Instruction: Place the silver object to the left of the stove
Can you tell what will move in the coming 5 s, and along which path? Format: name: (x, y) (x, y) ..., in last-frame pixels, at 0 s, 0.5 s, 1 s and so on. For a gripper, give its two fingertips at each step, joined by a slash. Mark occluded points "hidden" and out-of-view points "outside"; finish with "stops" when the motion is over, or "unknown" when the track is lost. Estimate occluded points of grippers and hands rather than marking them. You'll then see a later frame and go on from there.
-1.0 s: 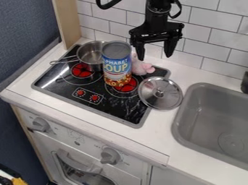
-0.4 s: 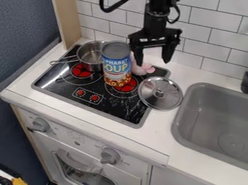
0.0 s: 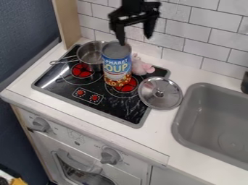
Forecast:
silver pot with handle: (92, 56) (92, 56) (92, 56) (92, 56) (91, 56) (94, 54) (94, 48) (94, 37) (99, 43) (106, 52) (107, 73)
black robot gripper: (122, 46)/(148, 38) (93, 38)/(114, 29) (87, 51)/(103, 41) (86, 64)/(102, 53) (84, 70)/(96, 61) (85, 69)/(90, 64) (84, 63)/(88, 59) (82, 51)/(86, 47) (83, 57)/(88, 52) (86, 66)/(90, 62) (84, 86)/(90, 81)

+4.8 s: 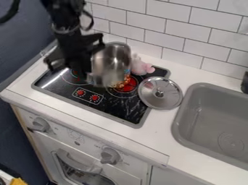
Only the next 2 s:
silver pot with handle: (106, 65) (109, 85) (111, 97) (114, 98) (116, 99)
black robot gripper: (83, 78)/(88, 74) (86, 97)/(92, 92) (87, 108)/(96, 102) (87, 109)/(102, 102) (86, 110)/(108, 101)

